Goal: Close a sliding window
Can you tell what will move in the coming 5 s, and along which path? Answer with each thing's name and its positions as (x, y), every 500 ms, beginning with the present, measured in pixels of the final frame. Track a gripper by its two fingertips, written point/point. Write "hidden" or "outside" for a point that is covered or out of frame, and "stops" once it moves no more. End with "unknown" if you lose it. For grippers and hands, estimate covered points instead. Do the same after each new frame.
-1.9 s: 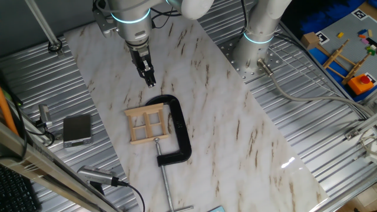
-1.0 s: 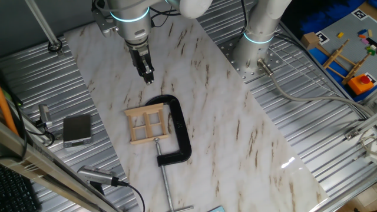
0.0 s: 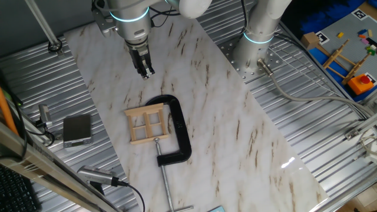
gripper: (145, 78)/(145, 78) (145, 79)/(145, 79) (145, 79)/(145, 79) (146, 78)/(146, 78) (146, 78)/(146, 78) (146, 78)/(146, 78) (145, 78)/(145, 78) (143, 84)/(143, 84) (140, 106)/(140, 106) (139, 118)/(139, 118) (139, 117)/(139, 117)

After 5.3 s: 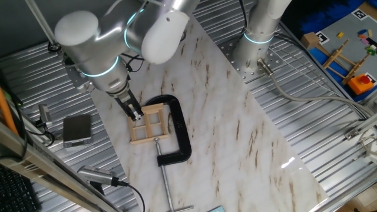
gripper: (139, 118)/(139, 118) (137, 130)/(137, 130) (135, 139)/(135, 139) (135, 138)/(135, 138) (139, 131)/(139, 131) (139, 127)/(139, 127) (139, 126)/(139, 126) (140, 125)/(140, 125) (137, 127)/(137, 127) stops

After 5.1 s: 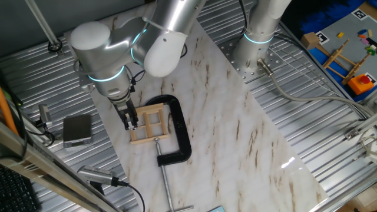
gripper: (136, 129)/(136, 129) (136, 131)/(136, 131) (139, 131)/(139, 131) (139, 131)/(139, 131) (140, 132)/(139, 129) (140, 137)/(137, 126) (141, 142)/(135, 124) (142, 145)/(137, 127) stops

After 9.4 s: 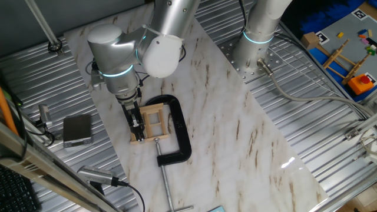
gripper: (143, 142)/(139, 128) (143, 139)/(140, 126) (144, 134)/(140, 121) (144, 132)/(139, 119) (141, 139)/(137, 126) (139, 146)/(136, 132) (142, 149)/(139, 135) (142, 150)/(139, 137) stops

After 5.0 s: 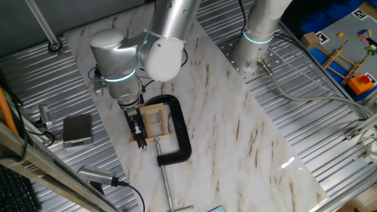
gripper: (145, 151)/(142, 137) (145, 150)/(141, 136) (145, 148)/(141, 135) (144, 145)/(140, 132) (144, 142)/(140, 129) (143, 138)/(139, 126) (144, 137)/(139, 124) (144, 128)/(136, 117) (144, 117)/(136, 110) (139, 113)/(139, 113) (134, 105)/(134, 105)

